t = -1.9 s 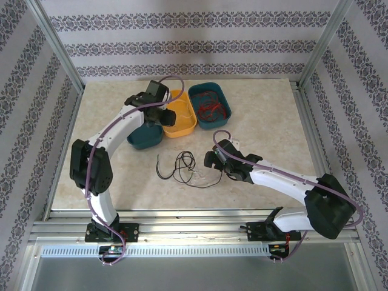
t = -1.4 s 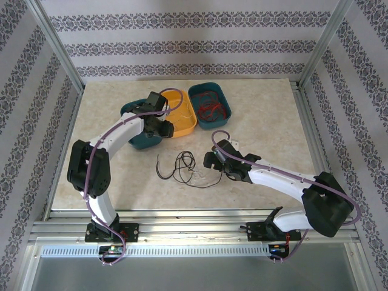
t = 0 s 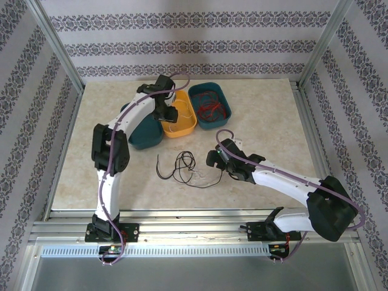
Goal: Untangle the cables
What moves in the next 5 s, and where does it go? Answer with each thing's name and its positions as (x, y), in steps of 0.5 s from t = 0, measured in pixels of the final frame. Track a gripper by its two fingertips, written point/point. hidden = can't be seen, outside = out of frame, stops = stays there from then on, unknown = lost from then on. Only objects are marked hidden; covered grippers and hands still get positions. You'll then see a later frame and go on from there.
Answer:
white cable: (172, 121) (170, 119) (172, 111) (171, 105) stops
white cable: (196, 175) (196, 175) (196, 175) (196, 175) (196, 175) (196, 175) (196, 175) hidden (196, 175) (202, 166) (210, 141)
robot's left gripper: (163, 119)/(172, 120) (164, 125)/(173, 126) (174, 115)/(174, 115) (171, 108)/(171, 108) (170, 107)/(176, 107) (155, 94)/(174, 94) (134, 116)/(156, 115) (125, 127)/(147, 124) (122, 128)/(145, 124) (121, 127)/(143, 123) (130, 130)/(151, 127)
robot's right gripper: (212, 158)/(232, 163) (211, 159)/(232, 164) (211, 160)/(232, 165) (210, 160)/(230, 164) (207, 157)/(227, 161) (203, 162)/(222, 162) (198, 173)/(215, 171) (192, 176)/(207, 175) (202, 179)/(202, 179) (205, 164)/(205, 164) (214, 138)/(214, 138)

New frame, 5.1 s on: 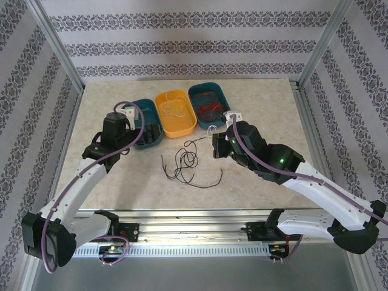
white cable: (212, 134) (209, 132) (207, 131) (219, 116) (180, 110) (178, 114) (181, 126) stops
black cable: (184, 156) (186, 155) (184, 154) (177, 158) (171, 159) (170, 159) (170, 156) (172, 141) (172, 125) (171, 119) (173, 121)
black cable: (180, 168) (180, 168) (180, 168) (180, 168) (180, 168) (180, 168) (180, 168) (179, 167) (179, 166) (179, 161) (179, 156)
robot's left gripper: (136, 129)/(156, 128) (173, 143)/(184, 158) (192, 137)/(195, 142) (182, 146)/(182, 146) (167, 148)/(167, 149) (165, 150)/(165, 150) (166, 145)/(166, 145) (167, 125)/(168, 125) (165, 105)/(166, 105) (164, 97)/(165, 97) (164, 97)/(164, 97)
robot's right gripper: (215, 136)/(215, 136) (212, 134)/(212, 134) (210, 134)/(210, 134) (233, 121)/(233, 121) (194, 109)/(194, 109) (176, 110)/(178, 109) (181, 117)/(190, 117) (194, 124)/(205, 123) (196, 157)/(209, 155) (177, 163)/(189, 159) (175, 153)/(175, 153)

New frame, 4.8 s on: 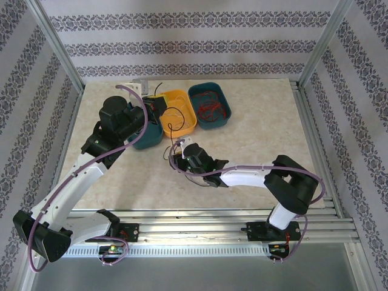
black cable: (172, 119) (175, 123) (180, 136) (184, 137) (165, 116) (145, 96) (136, 92) (141, 115) (144, 123) (144, 128) (146, 127)
black cable: (178, 159) (179, 152) stops
robot's left gripper: (165, 97)/(165, 97) (162, 109)/(162, 109) (174, 136)/(174, 136) (181, 142)/(181, 143) (155, 110)/(155, 110) (131, 79)/(131, 79) (129, 76)/(130, 76) (135, 100)/(135, 100) (142, 114)/(143, 114) (140, 119)/(151, 119) (134, 110)/(152, 110)
robot's right gripper: (171, 157)/(177, 154) (183, 146)/(183, 146) (187, 141)/(187, 141) (186, 141)/(186, 141) (179, 142)/(187, 142) (183, 145)/(193, 145) (186, 146)/(197, 147) (191, 146)/(203, 146) (198, 146)/(211, 146) (202, 146)/(215, 146) (203, 148)/(217, 149)

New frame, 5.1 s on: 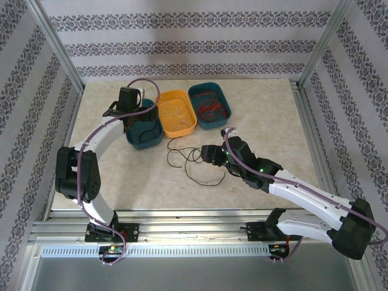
black cable: (179, 153) (179, 153) (179, 153) (179, 153) (179, 153) (174, 148) (175, 144) (165, 128) (149, 120) (142, 119) (142, 121)
black cable: (202, 168) (202, 168) (202, 168) (202, 168) (202, 168) (212, 172) stops
robot's left gripper: (133, 111)/(153, 111) (139, 132)/(159, 132) (159, 159)/(171, 160) (164, 161)/(173, 161) (168, 158)/(168, 158) (160, 147)/(160, 147) (159, 140)/(159, 140) (149, 127)/(149, 127) (129, 117)/(129, 117) (125, 117)/(125, 117) (129, 119)/(129, 119)
robot's right gripper: (204, 148)/(217, 149) (206, 153)/(220, 153) (202, 154)/(213, 155) (198, 154)/(207, 155) (204, 157)/(206, 157) (215, 159)/(216, 160) (217, 157)/(222, 158) (219, 158)/(225, 160) stops

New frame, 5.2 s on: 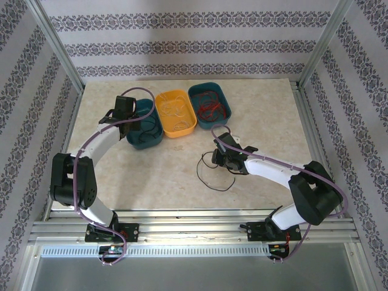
black cable: (214, 172) (214, 172) (214, 172) (214, 172) (213, 172) (212, 174) (212, 175) (194, 145) (161, 119) (138, 105) (139, 114)
robot's left gripper: (128, 120)/(133, 120) (122, 121)/(143, 121) (154, 146)/(174, 149) (179, 160)/(195, 164) (195, 166)/(203, 168) (198, 168)/(202, 170) (197, 167)/(197, 167) (180, 139)/(180, 139) (145, 117)/(145, 117) (122, 103)/(122, 103) (129, 112)/(129, 112)
robot's right gripper: (217, 157)/(227, 159) (217, 157)/(227, 159) (214, 156)/(230, 161) (232, 156)/(251, 166) (256, 158)/(273, 171) (260, 161)/(277, 175) stops

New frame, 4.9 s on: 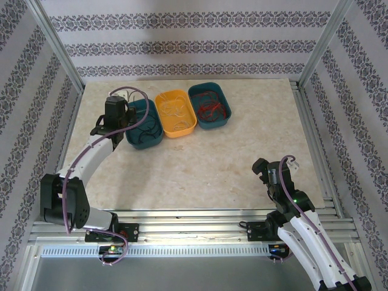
black cable: (139, 112) (142, 122) stops
robot's left gripper: (126, 109)/(126, 109) (133, 119)/(133, 119) (133, 121)/(138, 121) (127, 116)/(141, 116) (109, 119)/(132, 116) (99, 147)/(121, 140) (101, 150)/(123, 145) (107, 144)/(129, 142) (114, 136)/(134, 137) stops
robot's right gripper: (260, 163)/(276, 177) (260, 163)/(276, 177) (260, 163)/(276, 178) (260, 163)/(276, 178) (260, 162)/(276, 176) (260, 155)/(279, 166) (264, 143)/(286, 151) (263, 137)/(285, 143) (261, 136)/(283, 140) (253, 137)/(274, 138) (251, 132)/(271, 132)

